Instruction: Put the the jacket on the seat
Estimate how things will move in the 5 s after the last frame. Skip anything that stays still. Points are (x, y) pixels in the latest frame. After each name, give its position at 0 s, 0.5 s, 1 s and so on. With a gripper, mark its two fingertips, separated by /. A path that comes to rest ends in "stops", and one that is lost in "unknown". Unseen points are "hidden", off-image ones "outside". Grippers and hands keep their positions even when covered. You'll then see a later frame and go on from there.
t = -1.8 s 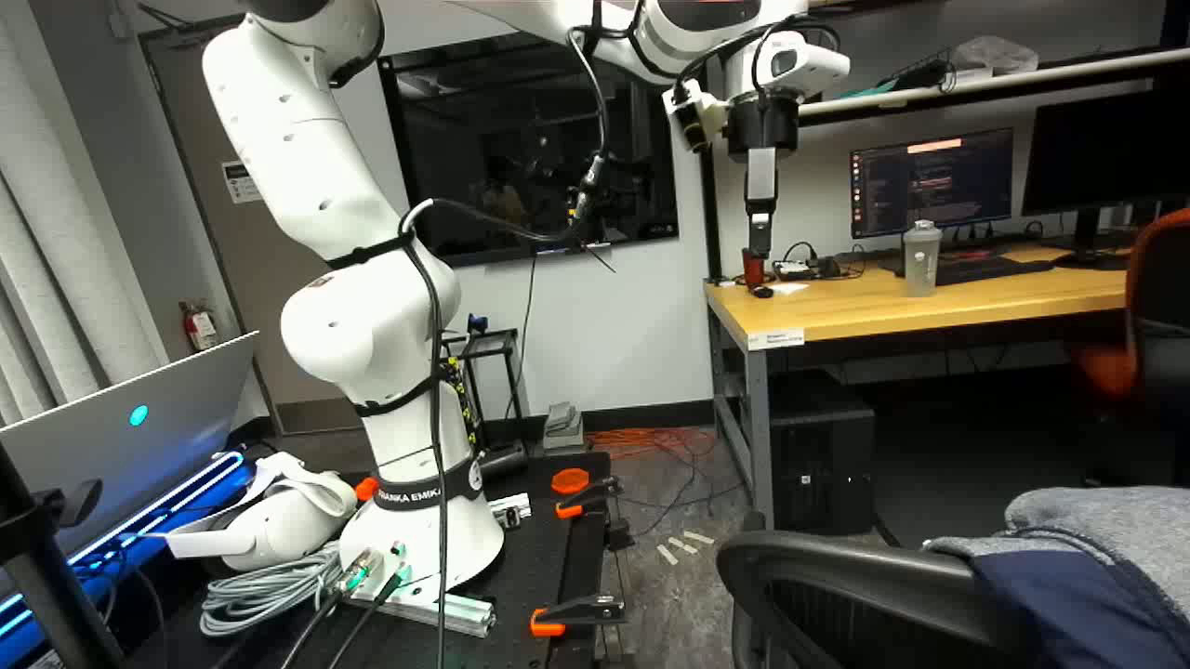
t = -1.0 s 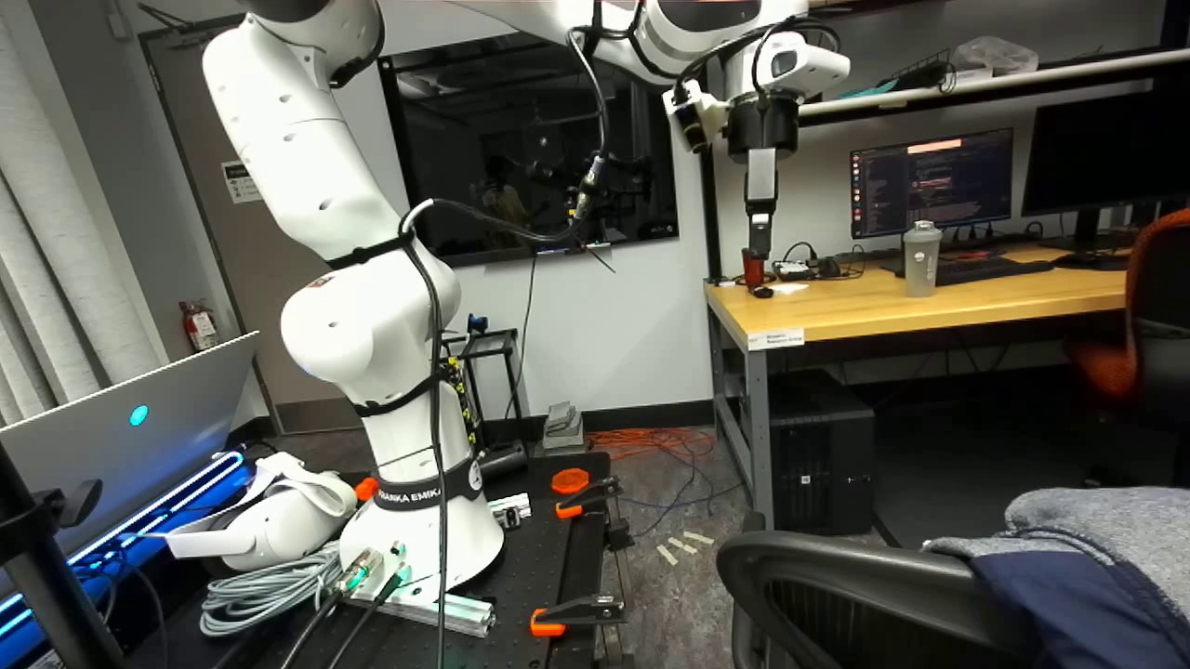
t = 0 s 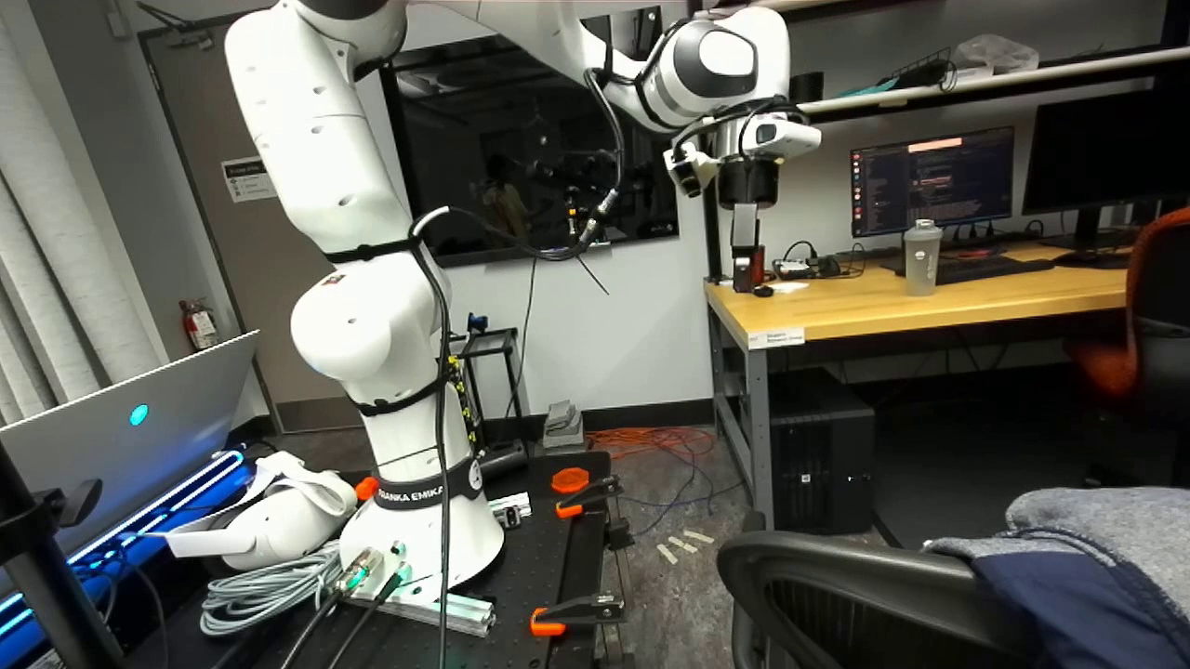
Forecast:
gripper: (744, 288)/(746, 291) (749, 310)/(749, 311) (753, 313)/(754, 313) (805, 354)/(815, 349) (884, 400)/(907, 392) (975, 402)/(1011, 394) (1054, 453)/(1125, 444) (1088, 521)/(1177, 510) (1083, 472)/(1157, 457) (998, 482)/(1059, 470) (974, 524)/(1030, 509)

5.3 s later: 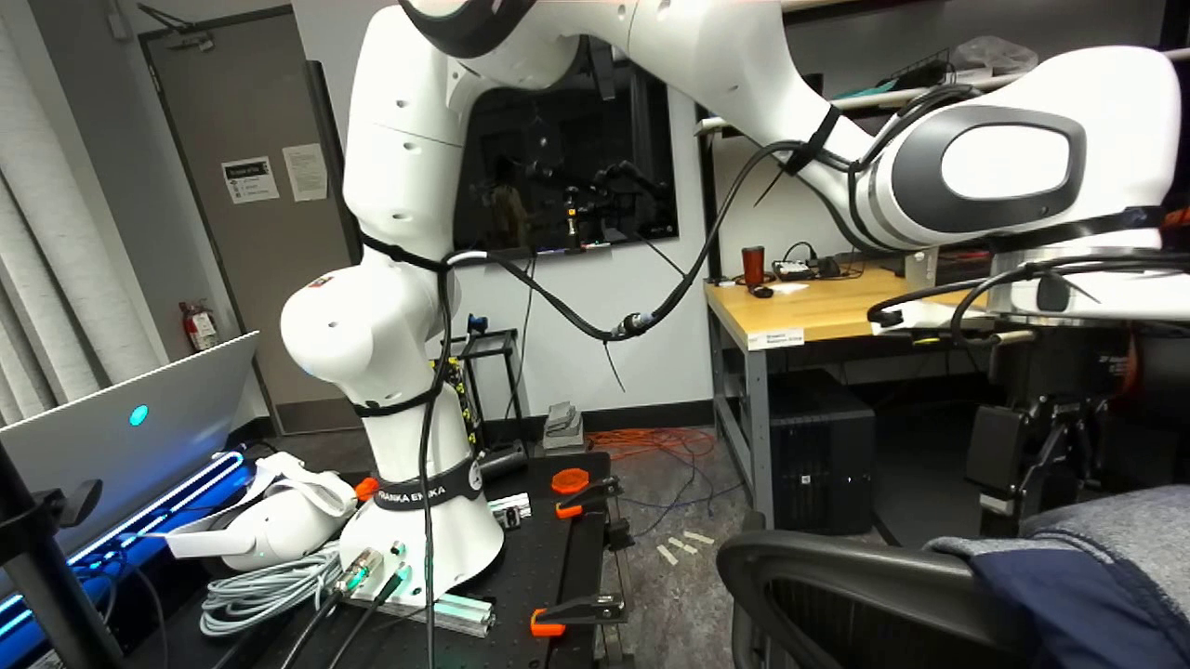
grey and blue denim jacket: (1104, 584) (1104, 584) (1108, 581) (1112, 558) (1106, 505) (1096, 446) (1072, 371) (1039, 367) (1013, 429) (947, 484) hidden
gripper: (1001, 543)/(1056, 523) (1019, 555)/(1057, 538) (1045, 551)/(1052, 547) (1071, 507)/(1074, 505) (1104, 355)/(1106, 353) (1108, 216)/(1109, 215) (1073, 113)/(1073, 112) (1062, 97)/(1061, 96) (1014, 224)/(1013, 223) (908, 327)/(907, 326) (837, 383)/(831, 374)

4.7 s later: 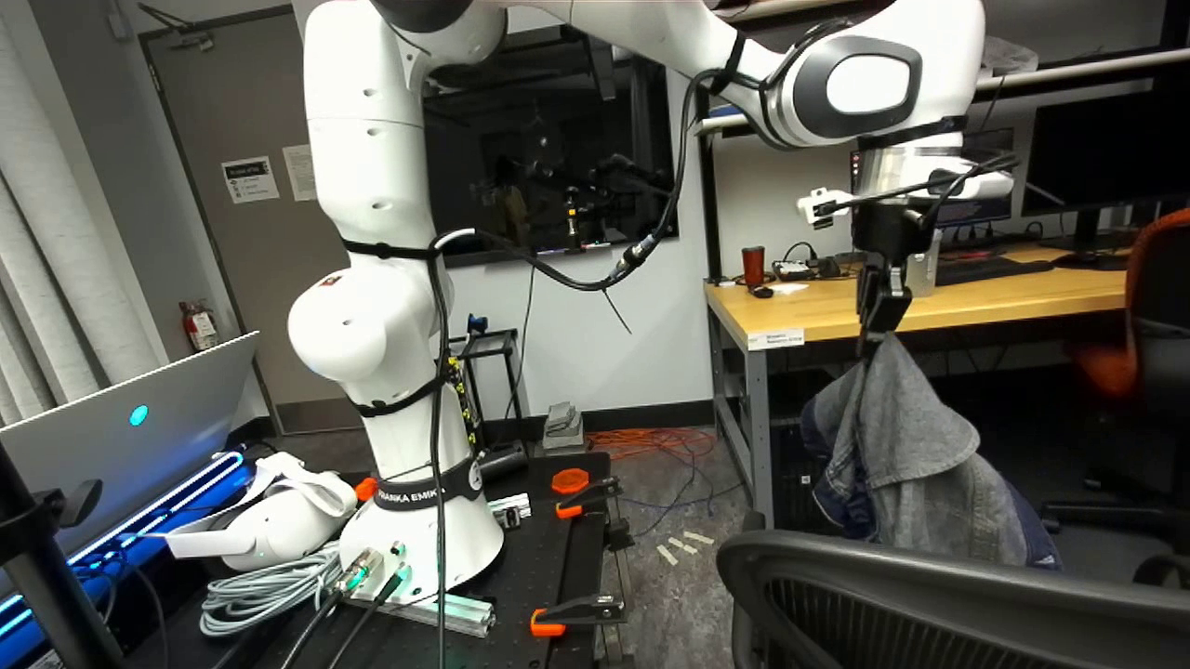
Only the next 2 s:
gripper: (871, 358)/(870, 356) (813, 398)/(803, 382) (794, 410)/(782, 384) (807, 412)/(799, 381) (805, 411)/(798, 380)

